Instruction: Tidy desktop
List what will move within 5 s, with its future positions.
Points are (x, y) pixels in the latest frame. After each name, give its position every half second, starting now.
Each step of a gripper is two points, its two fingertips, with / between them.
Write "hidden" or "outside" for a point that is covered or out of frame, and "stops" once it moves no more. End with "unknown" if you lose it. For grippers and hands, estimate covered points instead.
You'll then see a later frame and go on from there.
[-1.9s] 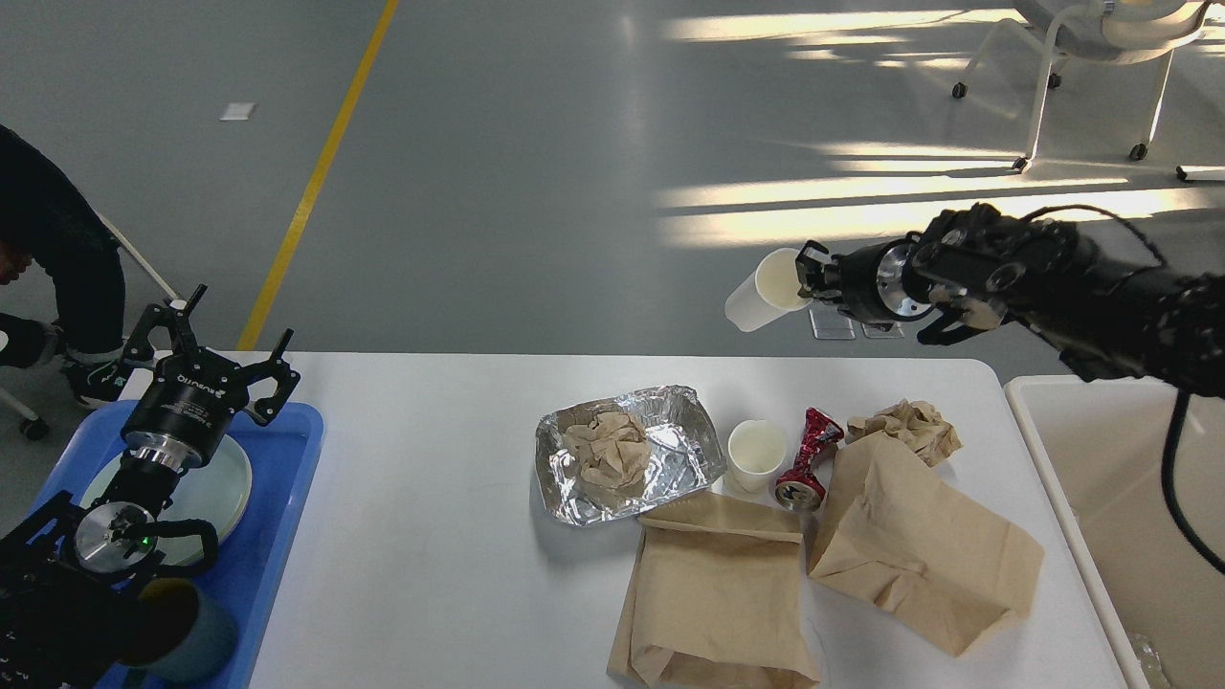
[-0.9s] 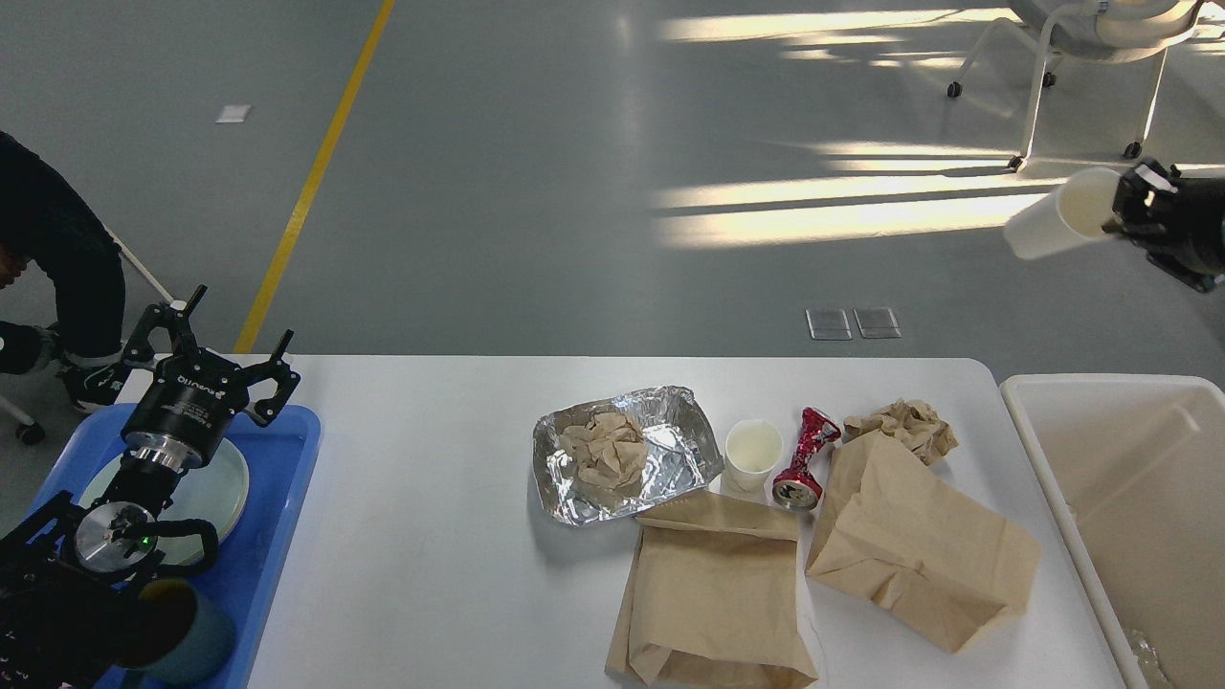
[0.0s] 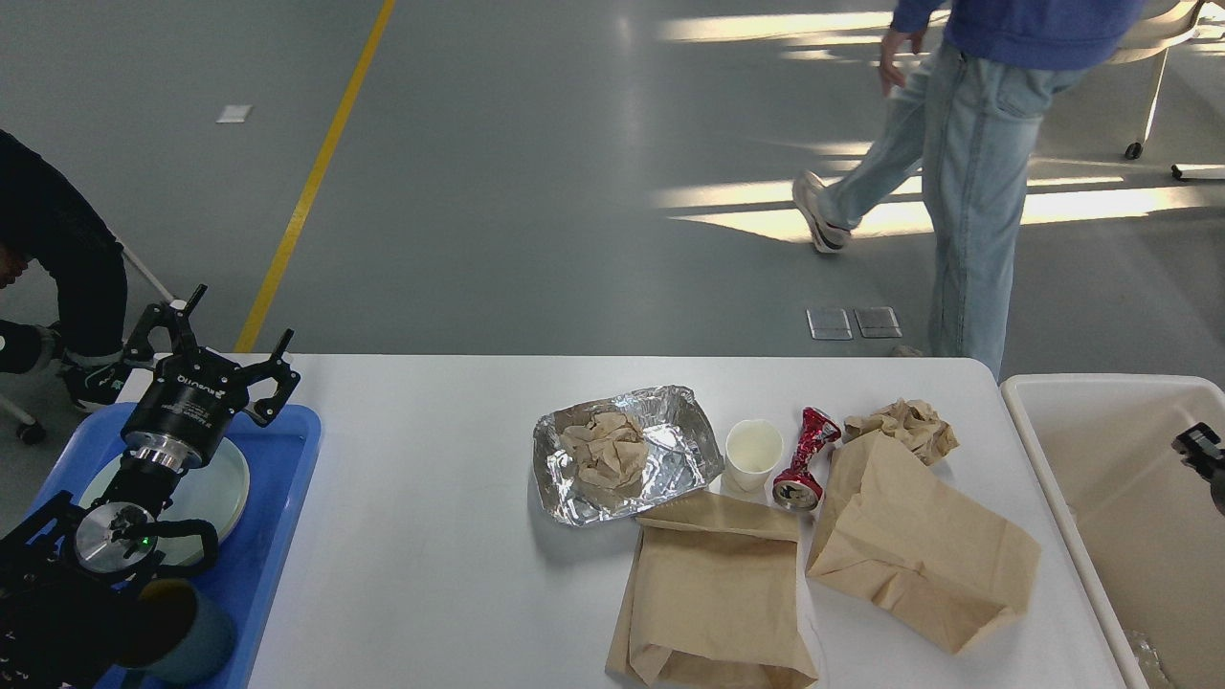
creased brown paper bag: (923, 542) (923, 542) (923, 542) (923, 542) (923, 542) (923, 542) (969, 559) (979, 488) (1003, 249) (1130, 264) (1205, 471)
robot's right gripper: (1187, 437)/outside (1033, 252)/(1099, 301) (825, 247)/(916, 278) (857, 363)/(940, 395) (849, 433)/(927, 460) (855, 485)/(890, 495) (913, 506)/(913, 506) (974, 416)/(974, 416) (1014, 158)/(1014, 158) (1157, 210)/(1157, 210) (1220, 393)/outside

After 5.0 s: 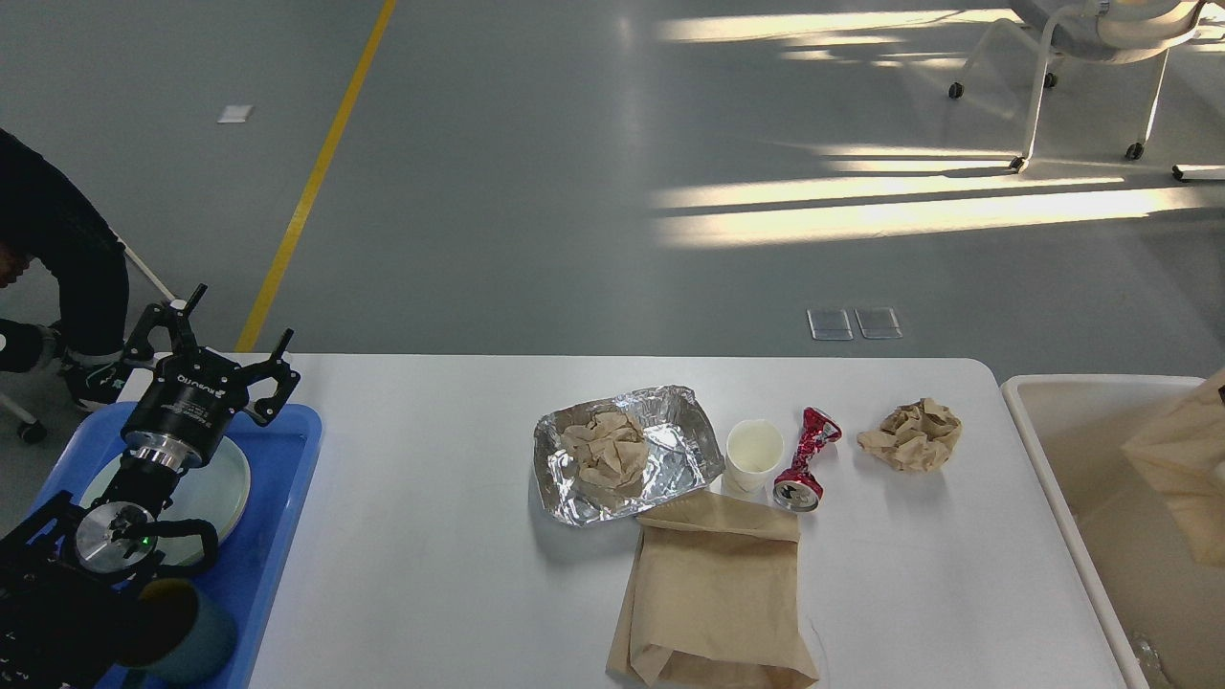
creased brown paper bag: (1206, 469) (1155, 562) (1137, 542) stops
crumpled brown paper ball: (911, 436) (911, 436) (915, 438) (915, 438) (915, 438) (915, 439) (917, 440) (941, 407) (984, 280) (1057, 364) (1129, 448)
robot's right gripper: (1220, 390)/outside (1175, 383)/outside (1013, 188)/(1098, 231) (883, 220)/(982, 251) (900, 385)/(968, 426) (912, 399)/(975, 441) (935, 431)/(936, 432) (975, 412)/(975, 412) (994, 216)/(994, 216) (1118, 250)/(1118, 250) (1192, 432)/outside

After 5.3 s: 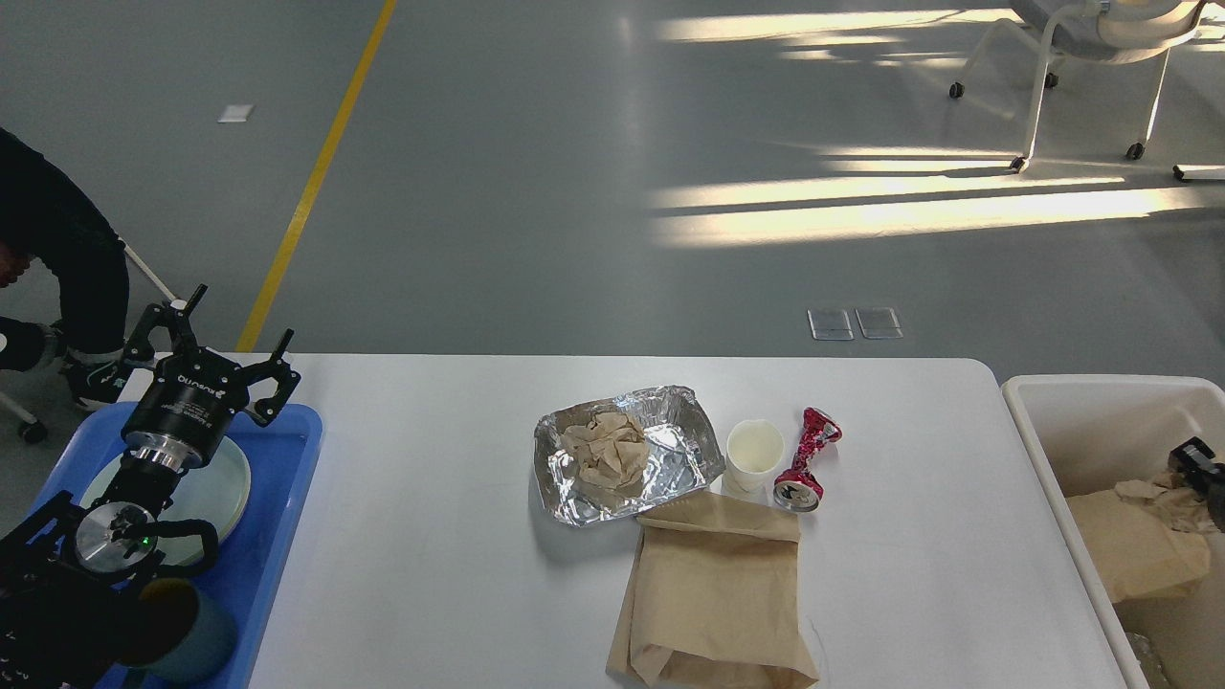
creased brown paper bag: (1135, 542) (1120, 532) (1110, 520) stops
white paper cup: (754, 455) (754, 455) (754, 455) (754, 455) (754, 455) (754, 459) (764, 442) (823, 312) (945, 218) hidden hidden
robot's right gripper: (1173, 457)/outside (1079, 318)/(1153, 366) (869, 280)/(954, 316) (814, 365)/(893, 392) (759, 421)/(829, 446) (771, 453)/(778, 455) (779, 445)/(779, 445) (841, 334)/(841, 334) (941, 165)/(941, 165) (1173, 340)/(1173, 340) (1193, 441)/outside

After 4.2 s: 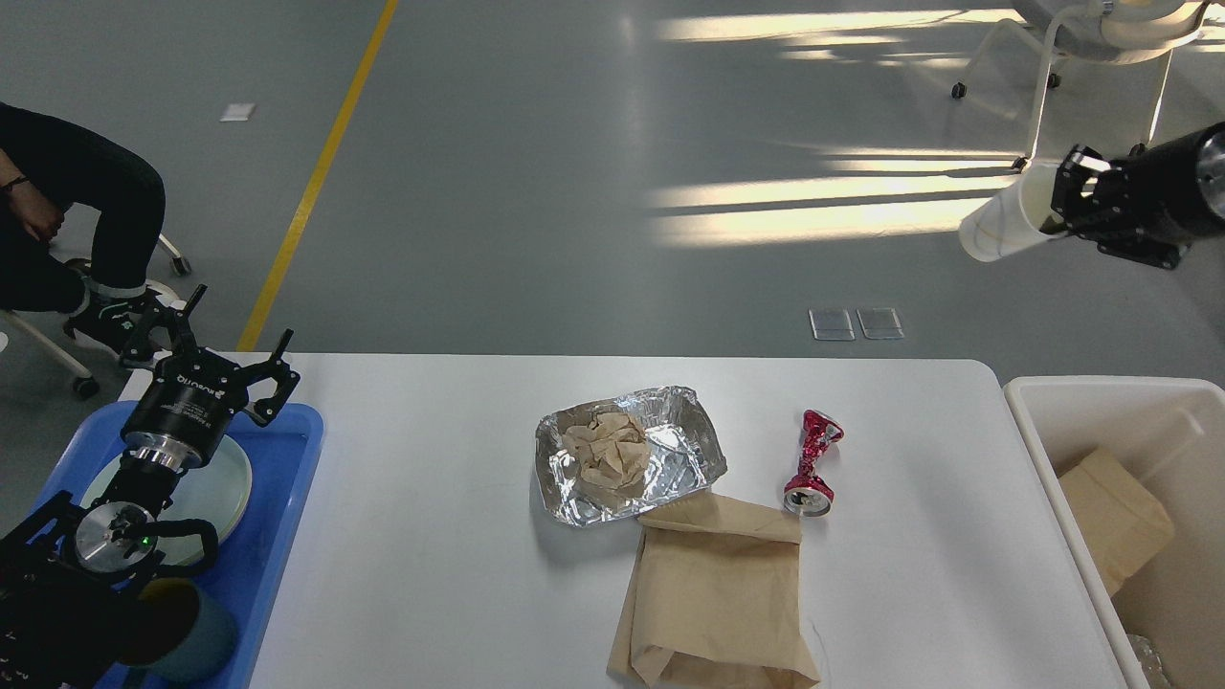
crushed red can: (812, 463) (809, 461) (807, 460) (812, 465) (810, 463) (812, 464) (810, 463) (811, 464) (815, 467) (819, 459) (847, 325)
robot's right gripper: (1044, 218)/(1044, 218) (1199, 417)/outside (1178, 416)/outside (976, 246)/(1056, 284) (813, 216)/(912, 239) (804, 367)/(878, 391) (777, 414)/(843, 433) (795, 449)/(836, 459) (799, 456)/(814, 459) (810, 449)/(810, 449) (835, 287)/(835, 287)

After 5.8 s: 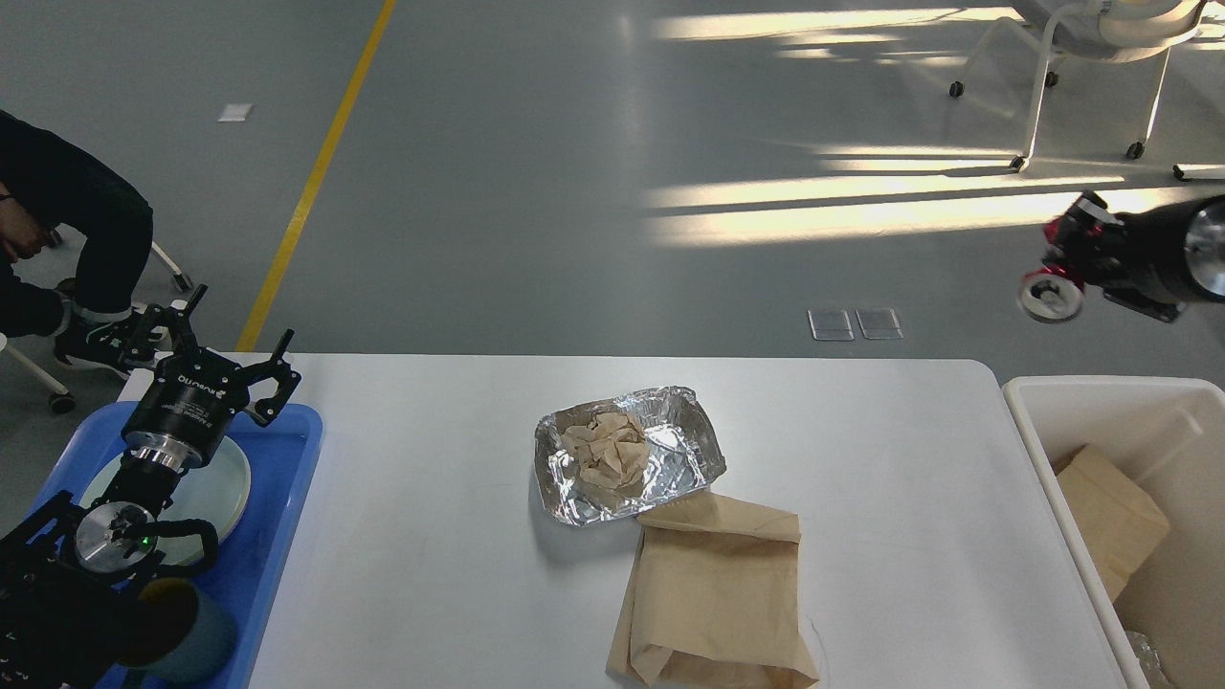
crushed red can: (1059, 268) (1160, 444) (1108, 532) (1085, 547) (1085, 547) (1091, 549) hidden hidden (1087, 547) stops
aluminium foil tray: (628, 454) (628, 454) (628, 454) (628, 454) (628, 454) (628, 454) (628, 454) (628, 454) (635, 451) (664, 385) (712, 249)
crumpled brown napkin: (607, 452) (607, 452) (607, 452) (607, 452) (607, 452) (607, 452) (607, 452) (607, 452) (613, 447) (644, 379) (695, 239)
robot's right gripper: (1067, 255)/(1068, 255) (1169, 409)/outside (1130, 401)/(1201, 454) (964, 278)/(1040, 320) (809, 246)/(901, 271) (713, 401)/(784, 422) (694, 446)/(760, 469) (699, 449)/(749, 470) (722, 474)/(722, 474) (727, 437)/(727, 437) (809, 258)/(809, 258)

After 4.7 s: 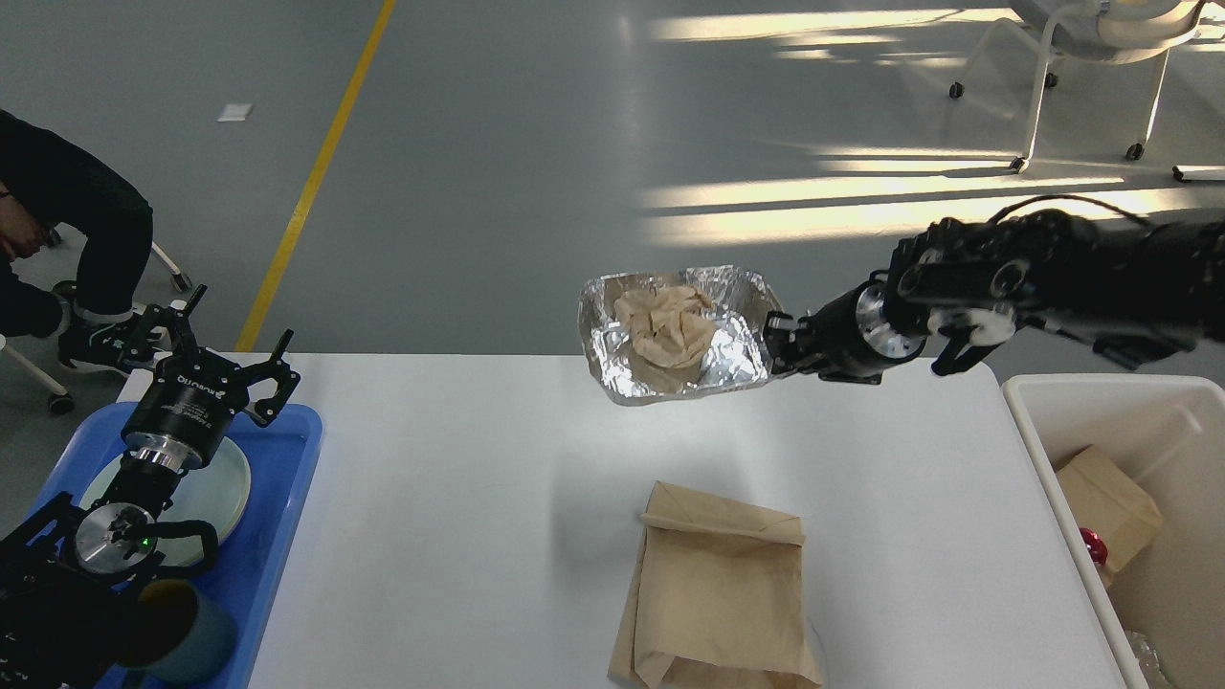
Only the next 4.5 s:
aluminium foil tray: (683, 333) (737, 179) (1030, 293) (1142, 469) (1136, 530) (1127, 588) stops
crumpled brown napkin: (664, 325) (721, 168) (1012, 282) (1129, 463) (1143, 555) (1156, 645) (1163, 663) stops
flat brown paper bag with folded top: (714, 591) (714, 591) (714, 591) (714, 591) (714, 591) (714, 591) (714, 591) (714, 591) (714, 591) (744, 593)
robot's right gripper: (766, 371)/(766, 371) (841, 217)/(841, 217) (1112, 344)/(1112, 344) outside (1208, 543)/outside (1078, 363)/(1156, 407) (788, 316)/(874, 333) (712, 382)/(796, 412) (718, 453)/(768, 521) (733, 493)/(771, 564)

